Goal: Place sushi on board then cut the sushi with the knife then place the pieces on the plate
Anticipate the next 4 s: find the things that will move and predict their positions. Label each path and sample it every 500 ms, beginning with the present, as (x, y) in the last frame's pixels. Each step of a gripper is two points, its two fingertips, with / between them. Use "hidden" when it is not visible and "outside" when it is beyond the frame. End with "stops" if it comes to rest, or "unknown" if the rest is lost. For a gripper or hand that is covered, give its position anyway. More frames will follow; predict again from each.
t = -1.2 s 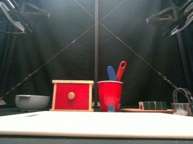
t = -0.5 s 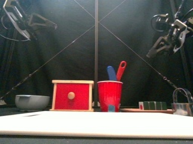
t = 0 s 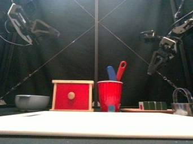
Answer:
green toy sushi roll: (153, 106) (153, 106) (153, 106) (152, 105) (151, 100) (149, 95) (150, 87) (153, 80) (152, 81)
robot's left gripper: (53, 32)/(53, 32) (54, 33)/(54, 33) (54, 33)/(54, 33) (54, 34)/(54, 34) (54, 34)/(54, 34) (55, 34)/(55, 34) (54, 36)/(54, 36) (53, 38)/(53, 38) (53, 40)/(53, 40)
robot's right gripper: (149, 66)/(149, 69) (153, 81)/(150, 82) (153, 90)/(150, 91) (153, 97)/(148, 97) (153, 103)/(149, 103) (150, 96)/(148, 97) (146, 83)/(149, 86) (146, 74)/(154, 80) (145, 73)/(156, 80)

